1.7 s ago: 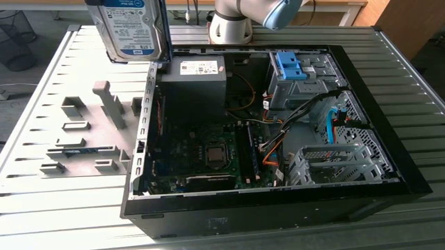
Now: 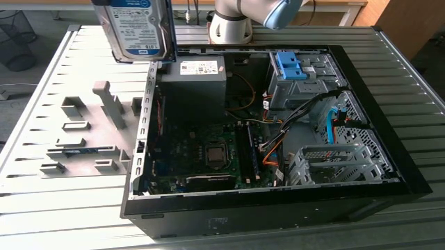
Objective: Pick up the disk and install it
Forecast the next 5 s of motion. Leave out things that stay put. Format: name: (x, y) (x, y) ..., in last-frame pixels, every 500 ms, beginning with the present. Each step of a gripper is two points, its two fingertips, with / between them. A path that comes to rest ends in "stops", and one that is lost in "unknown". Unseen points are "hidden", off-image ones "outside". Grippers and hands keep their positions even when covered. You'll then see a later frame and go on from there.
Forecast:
hard disk with blue label: (136, 25) (137, 25) (139, 25) (140, 25) (141, 25) (142, 25) stops
gripper: outside/(111, 5) outside/(113, 5) outside/(115, 5) outside/(116, 5) outside/(118, 5) outside/(119, 5) outside/(119, 5) outside/(120, 5) stops

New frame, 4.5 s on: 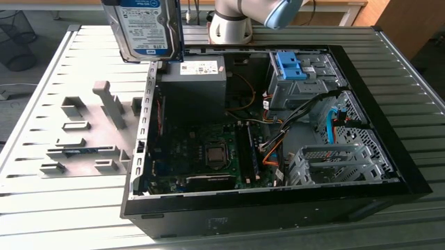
hard disk with blue label: (144, 25) (145, 25) (146, 26) (146, 28) (150, 29) (151, 30) (153, 32) (156, 32) (159, 33) (164, 33) (169, 33)
gripper: outside/(121, 5) outside/(123, 5) outside/(123, 6) outside/(123, 9) outside/(128, 9) outside/(130, 9) (133, 1)/(130, 12) (134, 2)/(131, 13) (140, 3)/(138, 13) (145, 3)/(143, 13) (150, 3)/(148, 13)

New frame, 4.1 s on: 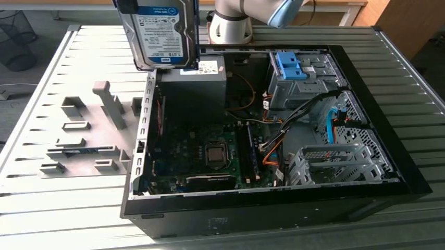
hard disk with blue label: (159, 33) (165, 33) (170, 33) (175, 33) (181, 33) (184, 33) (187, 33) (189, 33) (191, 33) (194, 33) (197, 34)
gripper: (141, 3)/(139, 13) (146, 3)/(144, 13) (151, 3)/(149, 13) (157, 3)/(156, 13) (164, 3)/(162, 13) (170, 3)/(168, 13) (173, 3)/(172, 13) (174, 3)/(173, 13) (174, 3)/(173, 13) (174, 3)/(173, 13) (180, 3)/(179, 13)

